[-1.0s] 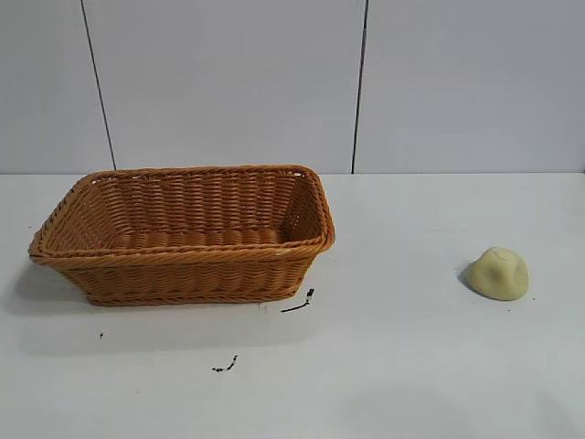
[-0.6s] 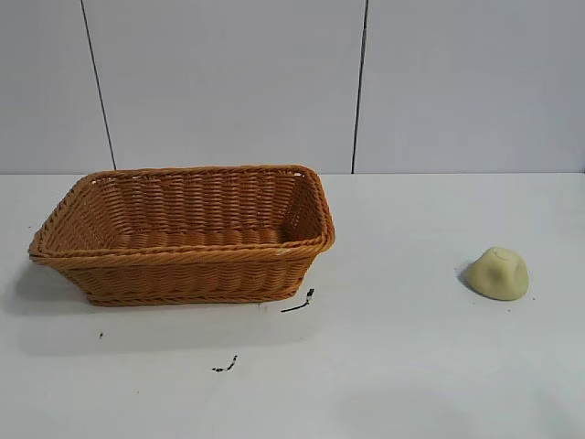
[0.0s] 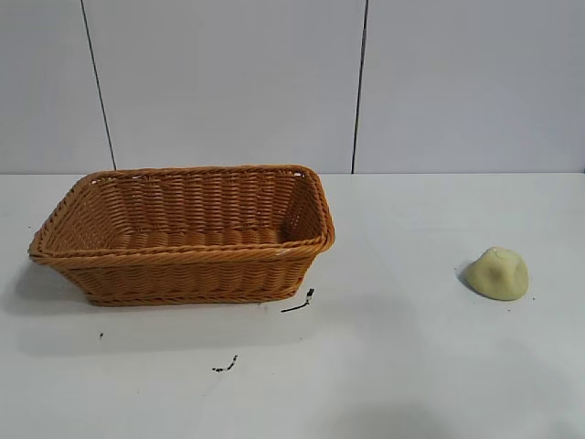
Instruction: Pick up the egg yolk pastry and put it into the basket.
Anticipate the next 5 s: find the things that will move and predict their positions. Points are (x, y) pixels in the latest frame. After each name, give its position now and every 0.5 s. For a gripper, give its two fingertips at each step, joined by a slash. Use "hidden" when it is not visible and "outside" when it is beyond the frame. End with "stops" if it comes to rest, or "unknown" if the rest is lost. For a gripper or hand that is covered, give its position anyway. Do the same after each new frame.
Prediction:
pale yellow egg yolk pastry: (498, 273) (498, 273) (498, 273) (498, 273) (499, 273) (502, 262) (504, 202) (463, 95) (311, 87) (207, 188) (207, 231)
black robot gripper: outside outside (509, 216)/(580, 213) (472, 256)/(557, 253) (462, 275)/(536, 271) (483, 271)/(525, 263) (492, 213)/(521, 199) (448, 105)/(478, 89) (299, 97)/(326, 81) (194, 195)/(225, 179) (183, 214)/(250, 191)

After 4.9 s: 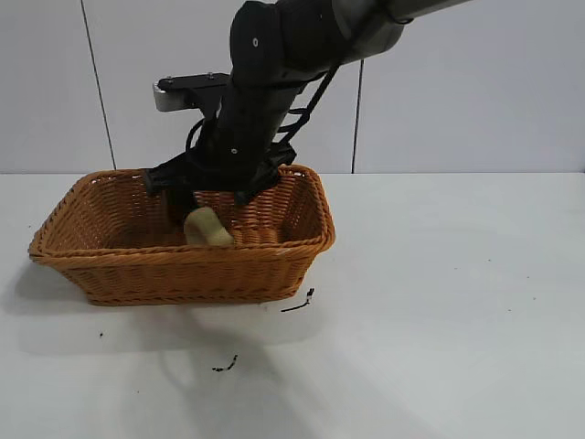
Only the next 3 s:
black robot gripper: (177, 228)/(242, 204) (216, 142)/(296, 129) (334, 134)/(417, 124) (451, 125)/(539, 120) (507, 118)/(583, 114) outside outside

